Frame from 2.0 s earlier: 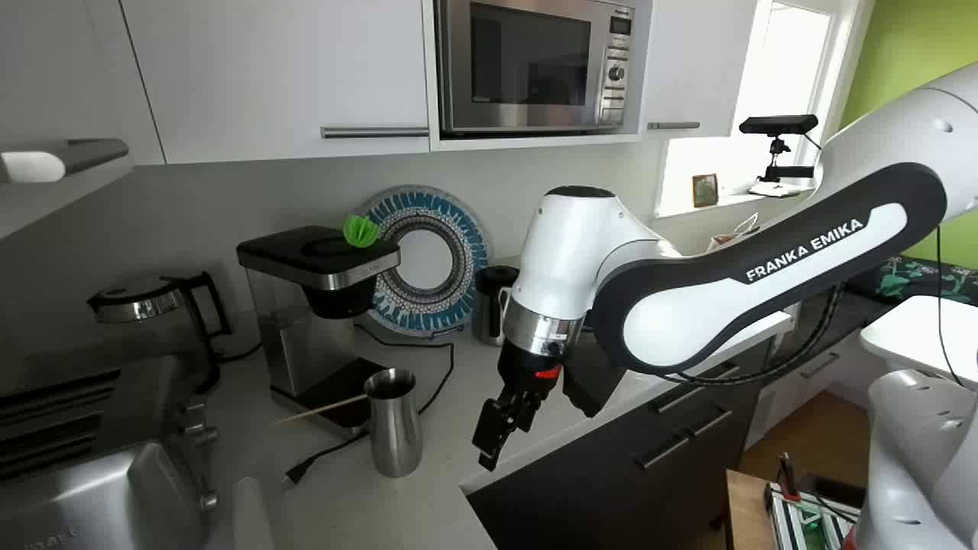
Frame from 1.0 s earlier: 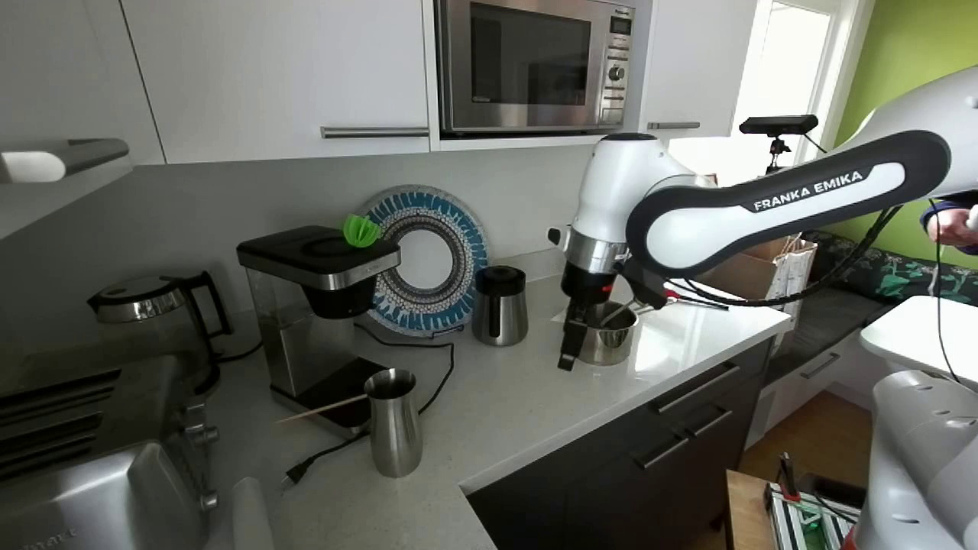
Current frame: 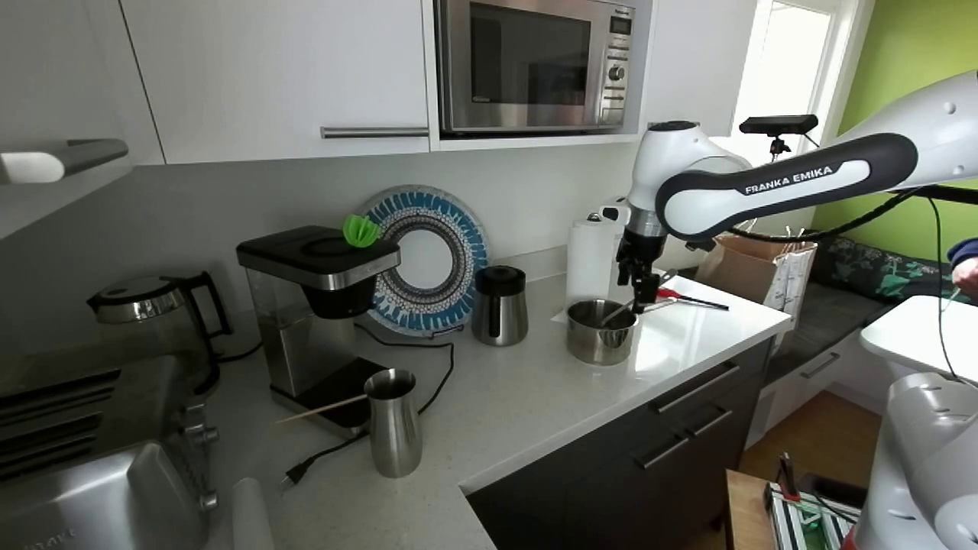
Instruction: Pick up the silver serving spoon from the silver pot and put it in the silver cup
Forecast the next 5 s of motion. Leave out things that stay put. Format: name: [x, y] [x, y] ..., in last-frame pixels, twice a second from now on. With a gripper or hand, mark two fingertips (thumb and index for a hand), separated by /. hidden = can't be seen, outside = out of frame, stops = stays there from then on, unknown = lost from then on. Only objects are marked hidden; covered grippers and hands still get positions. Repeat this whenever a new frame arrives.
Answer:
human hand: [958, 267]/[954, 280] outside [958, 313]/[954, 325] [948, 322]/[945, 335] [937, 325]/[934, 339] outside outside [966, 299]/[963, 310] outside outside outside
gripper: [622, 286]/[636, 312] [631, 278]/[650, 303] [621, 275]/[645, 300] [610, 289]/[629, 314] [606, 301]/[620, 321] [610, 314]/[618, 326] [607, 315]/[609, 317] [609, 297]/[609, 298] [608, 299]/[618, 312] [602, 305]/[622, 328] [604, 312]/[620, 331]

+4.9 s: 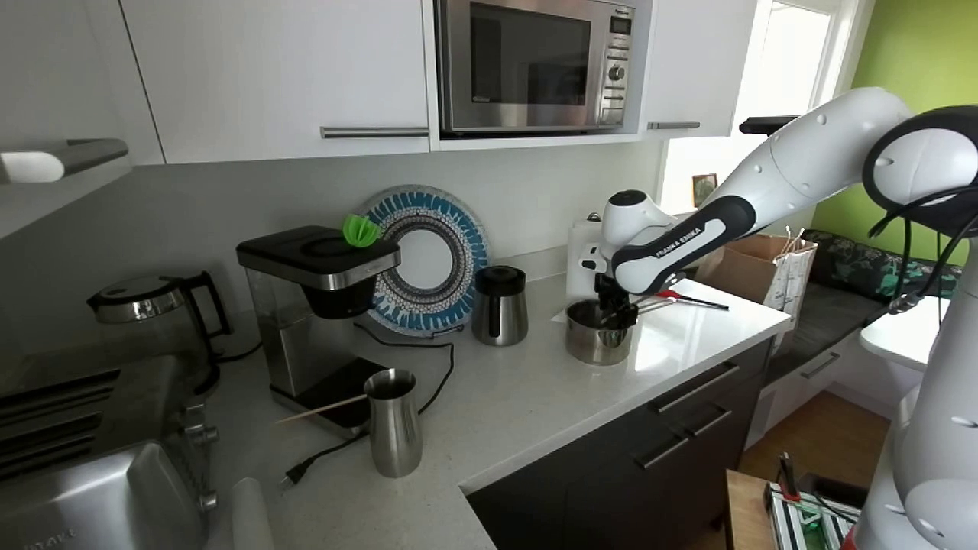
silver serving spoon: [625, 310] [625, 310] [622, 310] [618, 307] [614, 290] [603, 283] [576, 275] [557, 254] [524, 253] [490, 255] [479, 249]
gripper: [604, 310]/[621, 330] [605, 307]/[617, 322] [607, 309]/[608, 311] [606, 310]/[606, 311] [617, 290]/[618, 291] [605, 283]/[606, 284] [581, 276]/[582, 277] [562, 256]/[563, 257] [556, 255]/[557, 256] [492, 265]/[494, 267] [487, 268]/[489, 269]

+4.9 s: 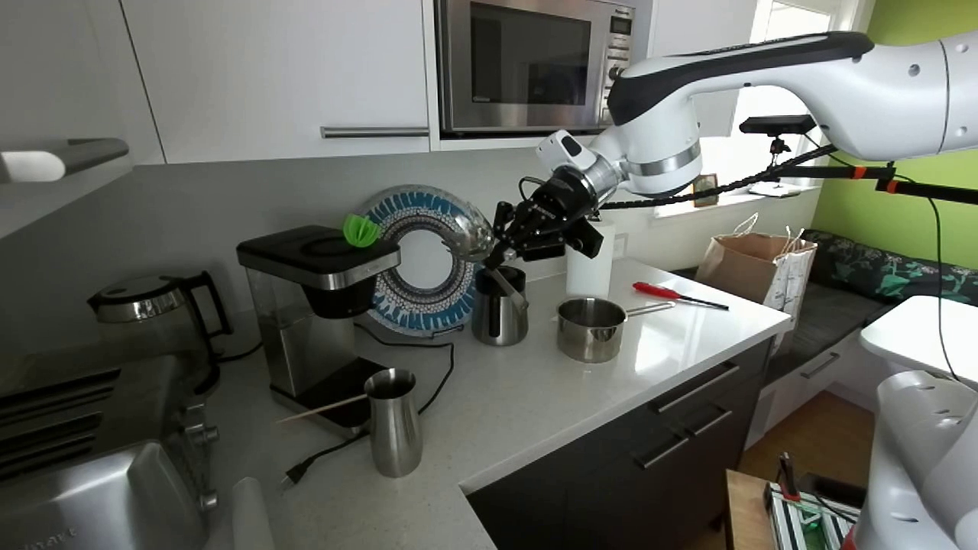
silver serving spoon: [481, 252] [462, 227] [443, 202] [416, 225] [399, 211] [385, 239] [375, 268] [372, 299] [370, 332] [373, 349] [372, 351]
gripper: [487, 268]/[489, 270] [485, 265]/[486, 266] [446, 223]/[448, 224] [418, 250]/[419, 251] [398, 231]/[399, 233] [381, 256]/[382, 257] [373, 279]/[373, 281] [371, 314]/[372, 315] [371, 344]/[372, 346] [376, 364]/[376, 365] [375, 363]/[376, 366]

